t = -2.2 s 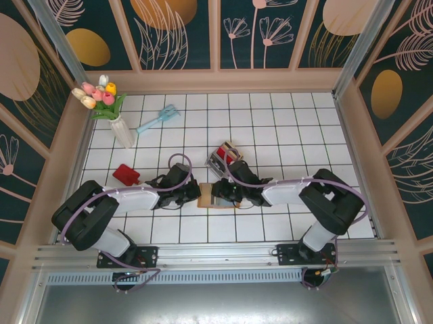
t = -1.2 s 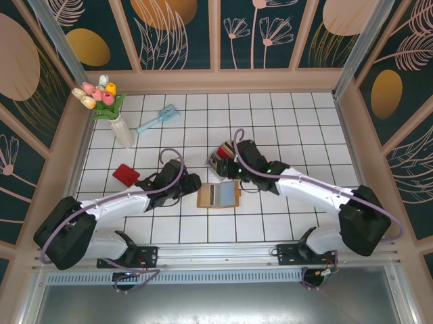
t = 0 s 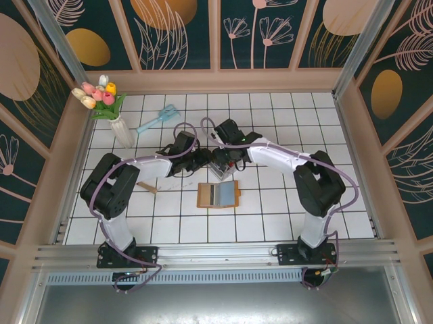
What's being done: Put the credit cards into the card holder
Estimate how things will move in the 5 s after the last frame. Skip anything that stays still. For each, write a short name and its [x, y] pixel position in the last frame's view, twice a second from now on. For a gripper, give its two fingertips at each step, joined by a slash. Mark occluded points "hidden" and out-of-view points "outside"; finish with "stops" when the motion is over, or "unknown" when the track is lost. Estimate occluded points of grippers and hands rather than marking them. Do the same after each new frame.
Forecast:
black VIP card: [219, 165] [219, 165] [218, 165] [218, 165] [218, 164] [219, 163] [219, 161] [219, 155] [218, 146] [217, 147] [212, 164]
robot's left gripper: [204, 162]/[211, 158] [204, 162]/[210, 158] [194, 162]/[202, 156] [188, 165]/[195, 158] [188, 165]/[195, 158] [189, 165]/[196, 158] [189, 165]/[196, 159] [193, 158]/[201, 151] [208, 147]/[211, 142] [210, 146]/[210, 146] [203, 166]/[203, 166]
robot's right gripper: [218, 158]/[226, 154] [218, 161]/[226, 156] [216, 163]/[224, 158] [216, 164]/[224, 158] [219, 162]/[224, 158] [221, 159]/[224, 157] [220, 154]/[220, 154] [225, 147]/[225, 147] [226, 145]/[227, 145] [226, 147]/[226, 147] [232, 167]/[238, 171]

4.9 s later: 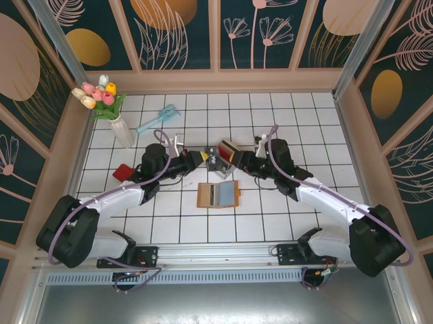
black VIP card: [212, 159] [211, 187] [213, 193] [215, 194] [219, 195] [223, 196] [224, 196] stops
robot's left gripper: [206, 156]/[206, 156] [205, 187]/[205, 186] [208, 188]/[208, 188] [210, 191]/[211, 191] [215, 191]/[216, 191] [220, 190]/[221, 190] [220, 193]/[221, 192] [217, 195]/[220, 194] stops
robot's right gripper: [231, 158]/[236, 161] [229, 185]/[238, 188] [234, 190]/[241, 192] [235, 191]/[241, 193] [234, 191]/[240, 192] [234, 191]/[239, 192] [234, 191]/[239, 192] [234, 191]/[239, 192] [234, 191]/[239, 192] [235, 191]/[239, 192] [235, 194]/[238, 195]

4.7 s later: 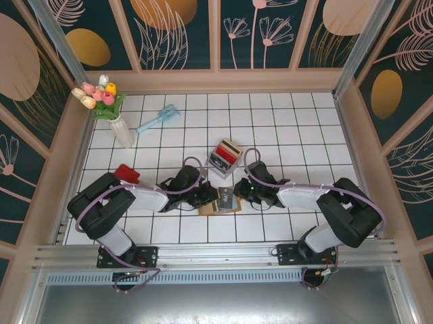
robot's left gripper: [219, 197]/[219, 197] [218, 198]/[219, 197] [219, 201]/[221, 200] [211, 190]/[220, 188] [189, 187]/[202, 183] [192, 177]/[205, 171] [204, 168]/[214, 161] [207, 167]/[216, 160] stops
robot's right gripper: [236, 191]/[239, 193] [235, 196]/[238, 198] [234, 196]/[238, 198] [237, 188]/[244, 191] [226, 197]/[233, 199] [236, 161]/[244, 163] [232, 144]/[242, 142] [231, 146]/[240, 142] [234, 144]/[242, 141] [238, 143]/[244, 140] [240, 140]/[245, 138]

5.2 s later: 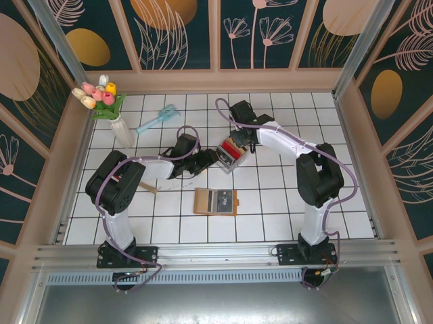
gold card with black stripe: [237, 146] [237, 146] [237, 146] [238, 146] [239, 145] [239, 145] [239, 142] [239, 137] [236, 164] [235, 189] [237, 193]
robot's left gripper: [207, 166]/[217, 159] [208, 163]/[218, 156] [211, 161]/[220, 154] [211, 161]/[220, 154] [211, 161]/[219, 154] [211, 161]/[220, 155] [211, 161]/[220, 155] [209, 161]/[219, 155] [196, 172]/[207, 166] [188, 191]/[199, 185] [191, 194]/[201, 189]
robot's right gripper: [241, 138]/[245, 137] [238, 140]/[246, 136] [235, 141]/[245, 138] [237, 144]/[246, 140] [239, 142]/[247, 139] [242, 140]/[245, 138] [242, 136]/[243, 136] [240, 132]/[240, 132] [237, 162]/[237, 162] [239, 189]/[239, 189] [241, 191]/[242, 191]

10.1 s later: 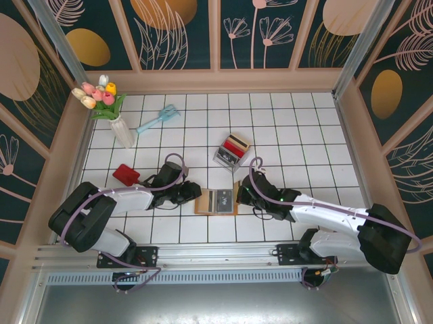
black VIP card: [225, 201] [225, 201] [225, 201] [225, 201] [224, 201] [222, 200] [214, 199] [209, 200] stops
gold card with black stripe: [238, 193] [239, 192] [238, 193] [239, 193] [237, 194] [232, 193] [223, 193] [220, 192] [222, 196] [220, 198] [218, 199]
robot's right gripper: [241, 191]/[241, 191] [242, 190]/[242, 190] [241, 191]/[242, 191] [242, 191]/[242, 191] [242, 191]/[242, 191] [237, 191]/[237, 191] [226, 189]/[227, 190] [225, 190]/[225, 190] [227, 194]/[227, 194] [226, 196]/[226, 196] [224, 199]/[225, 199]

